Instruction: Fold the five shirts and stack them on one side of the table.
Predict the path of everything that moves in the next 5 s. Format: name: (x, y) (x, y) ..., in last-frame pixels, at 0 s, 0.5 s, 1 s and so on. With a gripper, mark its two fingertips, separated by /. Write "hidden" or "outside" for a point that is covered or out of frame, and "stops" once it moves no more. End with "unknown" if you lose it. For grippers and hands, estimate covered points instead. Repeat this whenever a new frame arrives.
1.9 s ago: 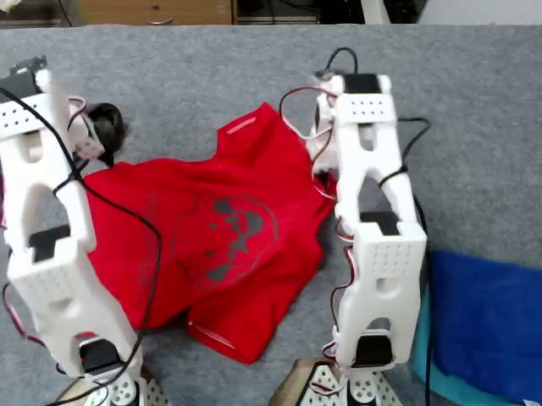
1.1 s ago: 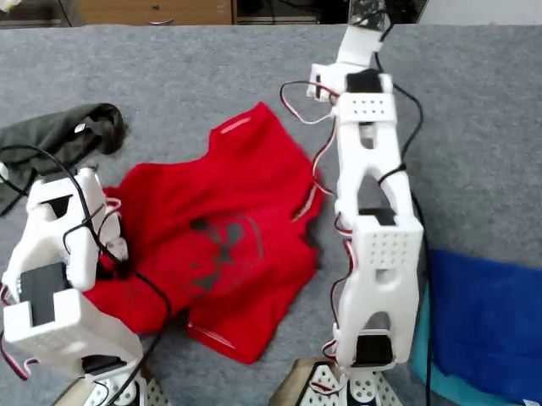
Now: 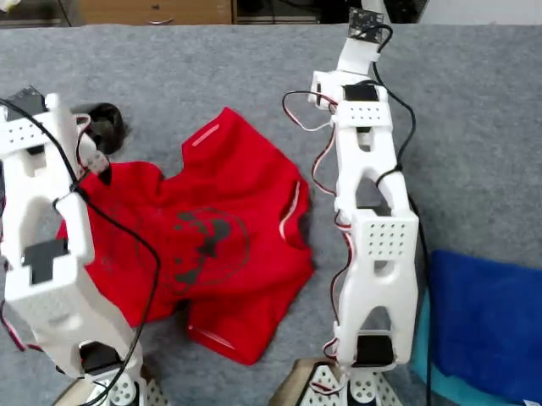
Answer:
left gripper: (108, 184)/(80, 189) (113, 214)/(92, 217) (117, 243)/(104, 246) (118, 244)/(95, 250) (120, 219)/(78, 231) (125, 228)/(87, 237) (121, 239)/(90, 244) (119, 234)/(92, 239) (111, 222)/(82, 231) (109, 223)/(82, 236) (110, 224)/(84, 238)

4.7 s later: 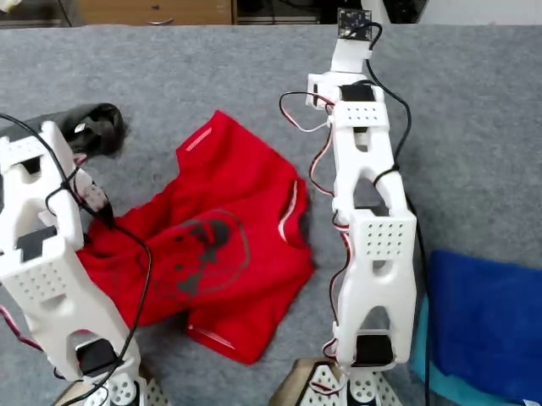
red printed T-shirt: (197, 244) (197, 244) (196, 244) (196, 244) (196, 244) (196, 243) (193, 240) (177, 229) stops
left gripper: (112, 227)/(87, 241) (108, 222)/(82, 236) (101, 216)/(73, 230) (111, 211)/(81, 223) (122, 211)/(99, 222) (122, 210)/(103, 218) (104, 198)/(97, 202) (55, 145)/(48, 148) (43, 139)/(37, 141) (49, 148)/(43, 151) (49, 148)/(43, 151)
right gripper: (335, 147)/(358, 150) (335, 147)/(358, 150) (335, 147)/(358, 150) (333, 147)/(357, 150) (333, 147)/(357, 150) (333, 147)/(357, 150) (326, 150)/(350, 152) (295, 166)/(315, 162) (284, 180)/(303, 174) (283, 180)/(304, 174) (271, 197)/(291, 191)

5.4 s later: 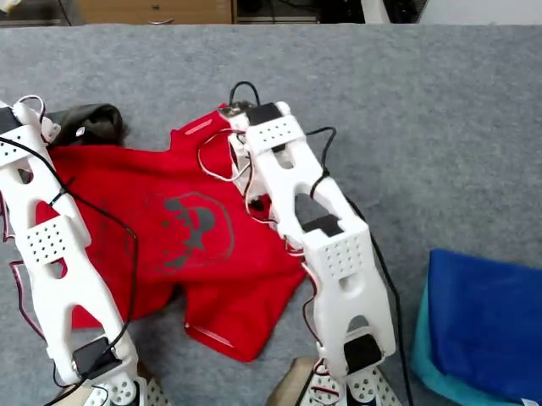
red printed T-shirt: (174, 230) (183, 234) (181, 232) (179, 229) (177, 226) (176, 224) (176, 224) (176, 224) (176, 224) (177, 222) (178, 219)
left gripper: (49, 148)/(43, 151) (58, 151)/(52, 153) (58, 151)/(52, 153) (58, 151)/(52, 153) (58, 151)/(52, 153) (58, 151)/(52, 153) (58, 151)/(52, 153) (58, 151)/(52, 153) (61, 155)/(55, 157) stops
right gripper: (257, 206)/(279, 206) (283, 222)/(290, 219) (281, 187)/(289, 184) (279, 152)/(287, 149) (292, 129)/(310, 124) (281, 131)/(303, 125) (263, 141)/(282, 135) (252, 147)/(272, 139) (251, 146)/(263, 142) (253, 135)/(263, 132) (256, 122)/(265, 119)

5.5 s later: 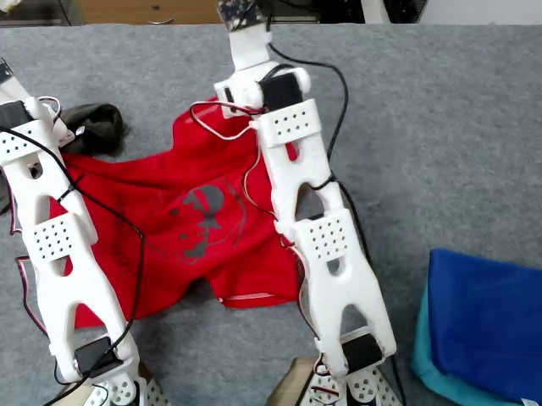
red printed T-shirt: (180, 217) (236, 172) (292, 127) (244, 210) (196, 293) (195, 299) stops
left gripper: (61, 154)/(55, 156) (33, 97)/(28, 101) (5, 41)/(0, 46) (20, 110)/(12, 115) (36, 179)/(24, 185) (53, 193)/(43, 199) (73, 209)/(64, 214) (90, 227)/(82, 231) (93, 234)/(86, 238) stops
right gripper: (258, 109)/(267, 107) (378, 72)/(390, 69) (498, 36)/(513, 31) (517, 162)/(527, 156) (535, 289)/(540, 282) (387, 286)/(404, 274) (256, 289)/(281, 273) (213, 307)/(235, 291) (204, 313)/(221, 296) (198, 318)/(209, 306) (218, 297)/(225, 291)

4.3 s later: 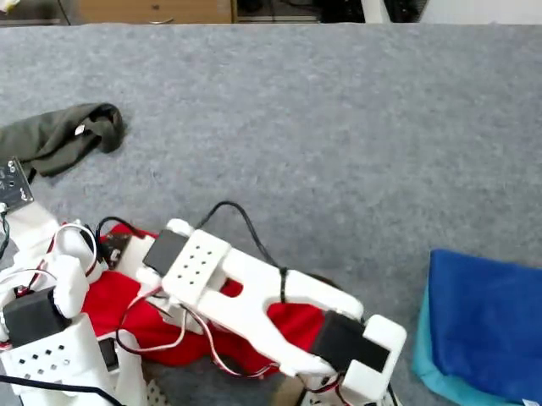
red printed T-shirt: (193, 306) (193, 304) (196, 298) (213, 286) (216, 286) (217, 286) (217, 286) (217, 286) (217, 286) (217, 286) (216, 266)
left gripper: (93, 234)/(86, 238) (86, 233)/(79, 236) (94, 242)/(86, 245) (105, 239)/(97, 243) (119, 235)/(111, 239) (122, 234)/(114, 238) (122, 234)/(114, 237) (122, 233)/(114, 236) (122, 233)/(114, 236) (122, 233)/(114, 236) (107, 213)/(99, 217)
right gripper: (196, 322)/(210, 307) (202, 310)/(208, 304) (242, 277)/(249, 271) (317, 241)/(324, 238) (327, 257)/(345, 251) (308, 225)/(333, 214) (233, 204)/(257, 193) (217, 216)/(239, 203) (212, 228)/(229, 213) (212, 220)/(218, 215) (238, 143)/(246, 138)

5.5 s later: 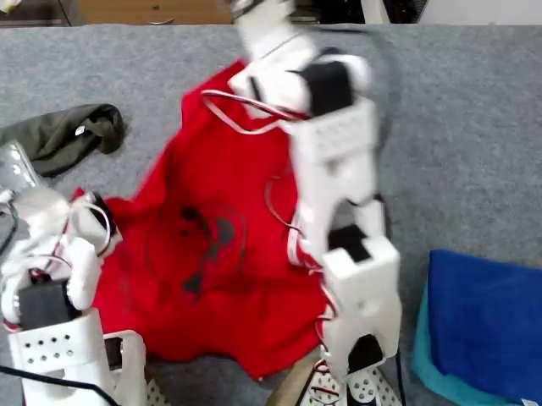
red printed T-shirt: (216, 245) (274, 163) (305, 166) (296, 222) (252, 207) (237, 204) (237, 212) (246, 235) (247, 239) (251, 244) (252, 245)
left gripper: (91, 194)/(83, 198) (54, 125)/(47, 128) (12, 116)/(3, 119) (44, 165)/(35, 168) (92, 130)/(84, 133) (112, 114)/(104, 116) (119, 126)/(112, 129) (147, 171)/(139, 173) (147, 243)/(140, 244) (150, 262)/(142, 263) (150, 270)/(142, 271)
right gripper: (264, 66)/(274, 62) (412, 11)/(426, 10) (516, 65)/(532, 70) (472, 96)/(487, 99) (357, 44)/(368, 42) (316, 54)/(325, 52) (322, 82)/(331, 80) (329, 142)/(337, 139) (342, 225)/(350, 221) (348, 268)/(356, 263) (352, 281)/(360, 277)

